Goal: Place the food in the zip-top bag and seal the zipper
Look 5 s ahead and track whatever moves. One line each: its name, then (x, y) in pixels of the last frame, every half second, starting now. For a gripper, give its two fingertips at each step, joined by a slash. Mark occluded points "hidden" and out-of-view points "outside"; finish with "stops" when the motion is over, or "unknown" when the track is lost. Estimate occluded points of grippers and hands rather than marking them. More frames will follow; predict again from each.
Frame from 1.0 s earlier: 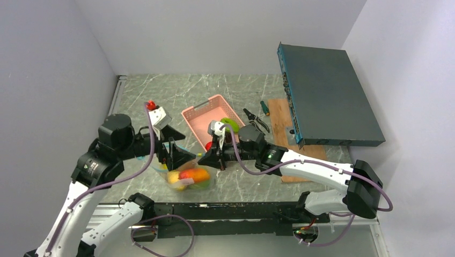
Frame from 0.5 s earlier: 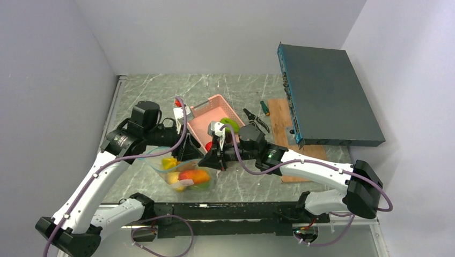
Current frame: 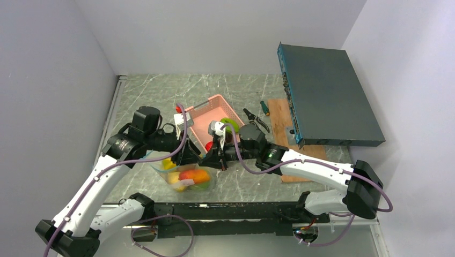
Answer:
clear zip-top bag filled with toy food: (184, 172) (184, 172) (184, 171) (186, 170) (189, 174) (182, 183) (182, 184) (182, 183) (192, 173) (208, 168) (205, 166)
robot's left gripper: (200, 153)/(202, 161) (201, 154)/(202, 157) (201, 156)/(201, 156) (197, 152)/(197, 152) (187, 161)/(187, 161) (189, 166)/(189, 166) (190, 167)/(190, 167) (189, 165)/(189, 165) (186, 156)/(186, 156) (174, 155)/(174, 155) (144, 155)/(166, 157)
robot's right gripper: (199, 163)/(199, 163) (199, 164)/(199, 164) (197, 162)/(198, 162) (200, 154)/(200, 154) (202, 160)/(202, 159) (191, 170)/(189, 163) (193, 170)/(192, 161) (192, 166)/(192, 166) (201, 151)/(201, 151) (226, 144)/(226, 144) (220, 145)/(220, 145)

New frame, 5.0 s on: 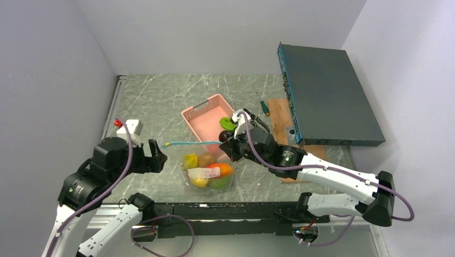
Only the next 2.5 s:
clear zip-top bag filled with toy food: (205, 166) (182, 161) (161, 140) (142, 154) (137, 163) (138, 163)
robot's left gripper: (143, 155)/(166, 157) (114, 159)/(138, 159) (95, 173)/(117, 171) (86, 180)/(106, 177) (99, 174)/(120, 170) (114, 158)/(135, 155)
robot's right gripper: (220, 145)/(220, 145) (177, 133)/(177, 133) (151, 118)/(151, 118) (139, 184)/(139, 182) (160, 160)/(173, 143) (218, 136)/(239, 119)

